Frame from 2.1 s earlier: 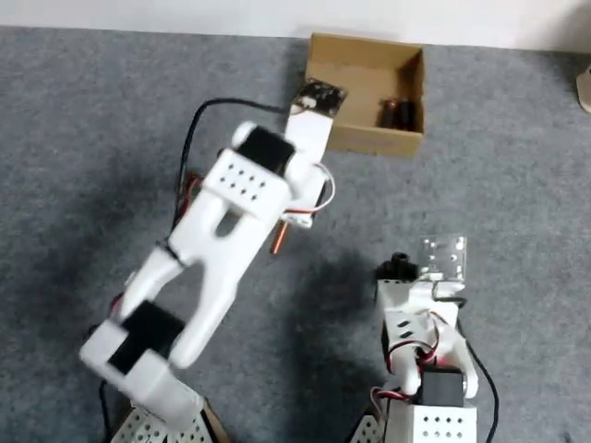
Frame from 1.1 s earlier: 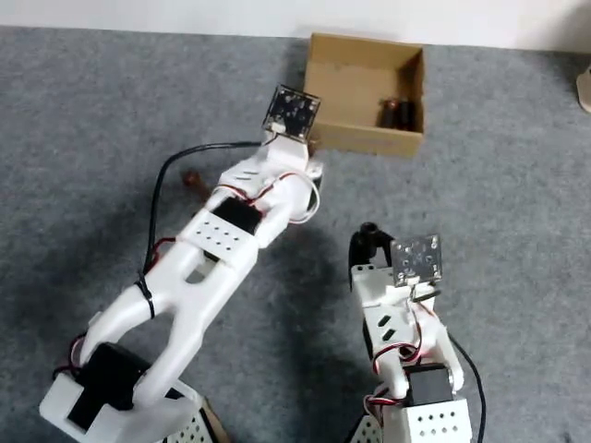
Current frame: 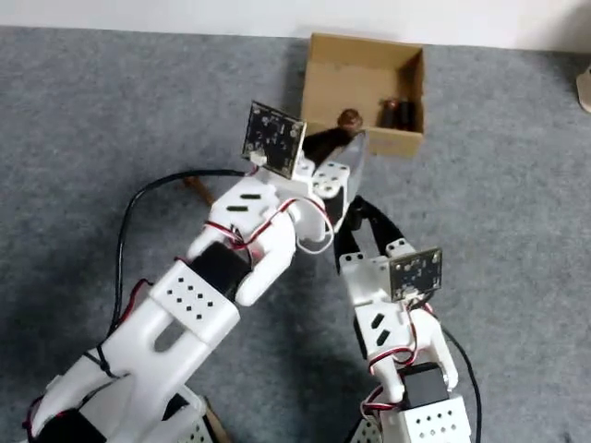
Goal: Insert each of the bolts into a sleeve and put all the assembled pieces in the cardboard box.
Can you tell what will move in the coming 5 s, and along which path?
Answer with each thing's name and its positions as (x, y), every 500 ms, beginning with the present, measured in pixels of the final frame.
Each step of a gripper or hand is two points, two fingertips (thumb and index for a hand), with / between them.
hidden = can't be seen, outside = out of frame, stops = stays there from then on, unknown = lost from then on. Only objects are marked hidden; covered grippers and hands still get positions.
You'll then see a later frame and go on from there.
copper bolt: (346, 135) (362, 160) (355, 166) (351, 173) (345, 177) (342, 177) (342, 176) (341, 188) (339, 203) (344, 216) (368, 223)
black sleeve: (356, 212) hidden hidden hidden hidden (351, 221) (348, 220) hidden hidden hidden (373, 231)
left gripper: (345, 132)/(364, 133) (361, 159)/(378, 159) (354, 164)/(373, 163) (350, 172)/(367, 171) (343, 175)/(361, 174) (339, 174)/(358, 174) (339, 174)/(358, 172) (338, 187)/(355, 186) (325, 194)/(355, 200) (296, 199)/(347, 213) (231, 225)/(293, 239)
right gripper: (344, 207)/(364, 201) (348, 214)/(367, 210) (348, 215)/(368, 211) (348, 215)/(368, 211) (345, 216)/(364, 212) (343, 217)/(362, 212) (339, 216)/(359, 210) (335, 218)/(356, 211) (334, 222)/(355, 216) (338, 225)/(361, 221) (359, 224)/(381, 223)

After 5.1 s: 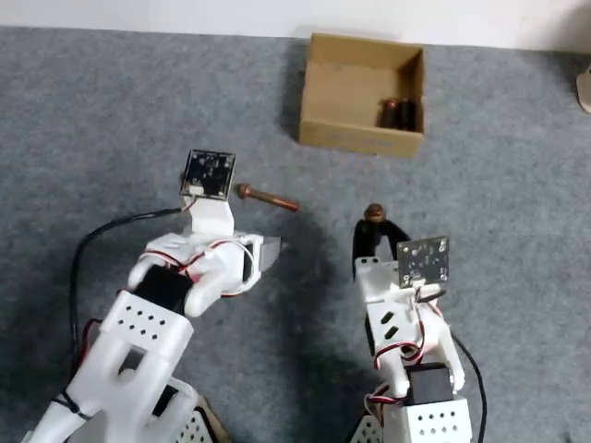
copper bolt: (373, 224) (372, 232) (385, 186) (390, 147) (385, 105) (379, 81) hidden hidden (375, 113) stops
black sleeve: (373, 231) (372, 237) (385, 192) (390, 151) (385, 109) (379, 85) hidden hidden (375, 114) stops
right gripper: (363, 224)/(385, 223) (362, 232)/(383, 230) (374, 186)/(396, 186) (380, 146)/(400, 146) (375, 106)/(395, 106) (370, 85)/(389, 85) (370, 92)/(389, 92) (369, 100)/(389, 100) (369, 109)/(393, 109) (397, 103)/(421, 105) (436, 110)/(459, 113)
hand on the right: outside outside outside outside (524, 420)/(535, 401) (529, 385)/(515, 362) (537, 405)/(527, 385) (546, 424)/(538, 408) outside outside outside

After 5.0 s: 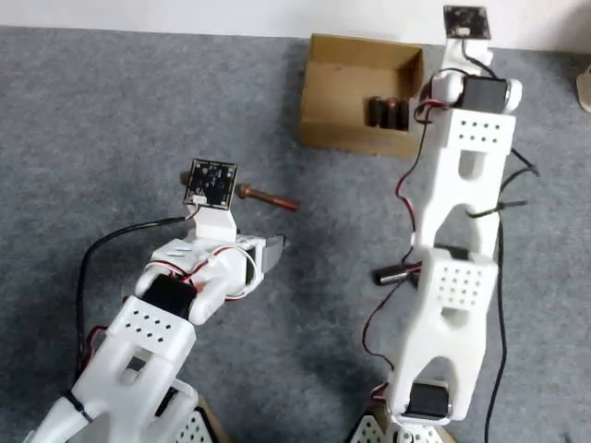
black sleeve: (392, 274) (392, 274) (392, 274) hidden hidden hidden (384, 280) (383, 285) (381, 285) (380, 285) hidden
left gripper: (222, 229)/(285, 240) (222, 229)/(285, 240) (222, 229)/(285, 240) (212, 223)/(276, 230) (202, 216)/(267, 221) (187, 209)/(252, 210) stops
right gripper: (436, 110)/(459, 113) (433, 161)/(451, 153) (430, 211)/(442, 193) (416, 239)/(423, 218) (402, 267)/(405, 244) (392, 286)/(392, 262) (389, 290)/(395, 267) (385, 295)/(390, 272) (380, 296)/(384, 273) (376, 297)/(379, 274) (376, 300)/(378, 277)

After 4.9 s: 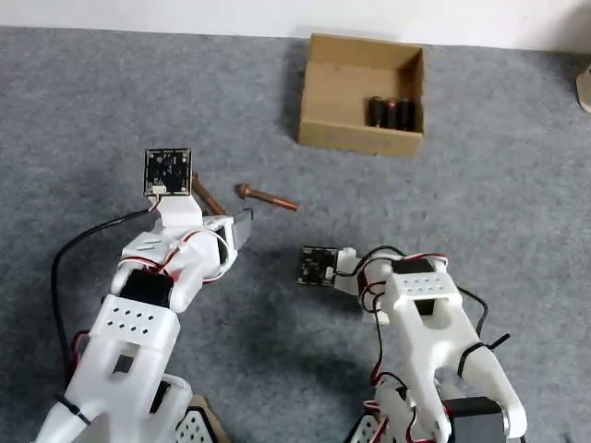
left gripper: (187, 209)/(252, 210) (187, 209)/(252, 210) (187, 209)/(252, 210) (187, 209)/(252, 210) (187, 209)/(252, 210) (187, 209)/(252, 210) (187, 209)/(252, 210) (187, 209)/(252, 211) (189, 212)/(219, 215) (189, 217)/(207, 220) (185, 217)/(201, 216)
right gripper: (376, 300)/(379, 277) (375, 300)/(378, 278) (370, 298)/(380, 279) (363, 297)/(376, 279) (368, 296)/(379, 281) (369, 296)/(380, 281) (369, 298)/(380, 284) (372, 277)/(386, 265) (365, 244)/(384, 240) (362, 238)/(383, 237) (361, 242)/(382, 242)

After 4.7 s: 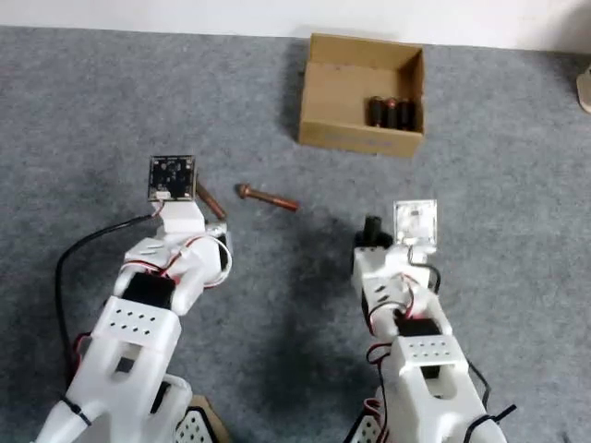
copper bolt: (204, 195) (204, 195) (204, 195) (204, 195) (204, 195) (203, 196) (199, 199) (193, 199) (205, 191) (239, 179) (265, 155)
black sleeve: (371, 234) (371, 240) (370, 245) (370, 245) (370, 245) (370, 245) (370, 245) (370, 245) (372, 231) (376, 203) (377, 188)
left gripper: (189, 220)/(205, 222) (181, 214)/(198, 211) (177, 207)/(193, 197) (182, 195)/(198, 184) (186, 193)/(202, 182) (185, 194)/(199, 182) (187, 200)/(198, 189) (182, 198)/(192, 189) (194, 185)/(205, 178) (230, 166)/(243, 162) (255, 141)/(269, 137)
right gripper: (361, 238)/(382, 238) (361, 245)/(382, 245) (360, 249)/(381, 249) (360, 249)/(381, 249) (360, 249)/(381, 249) (360, 249)/(381, 249) (360, 249)/(381, 249) (360, 249)/(381, 249) (362, 235)/(383, 234) (365, 206)/(386, 204) (366, 190)/(387, 188)

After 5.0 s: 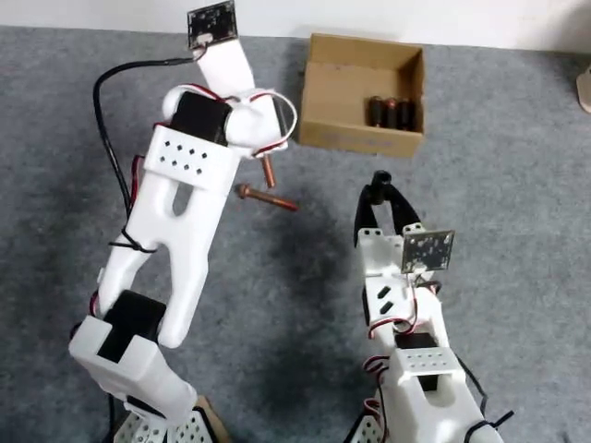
copper bolt: (264, 158) (284, 116) (333, 137) (329, 135) (325, 133) (320, 131) (326, 138) (331, 144) (336, 154) (335, 159) (332, 157)
black sleeve: (380, 187) (342, 199) (339, 200) (339, 200) (339, 200) (339, 200) hidden hidden hidden hidden hidden
left gripper: (254, 144)/(268, 140) (274, 102)/(289, 98) (322, 120)/(337, 117) (320, 121)/(336, 118) (319, 122)/(335, 120) (317, 124)/(333, 121) (323, 131)/(340, 129) (329, 139)/(346, 136) (333, 150)/(350, 148) (332, 155)/(349, 152) (329, 153)/(346, 150)
right gripper: (368, 189)/(390, 187) (331, 202)/(353, 197) (329, 203)/(350, 198) (329, 203)/(350, 198) (329, 203)/(350, 198) (329, 203)/(350, 198) (326, 204)/(348, 199) stops

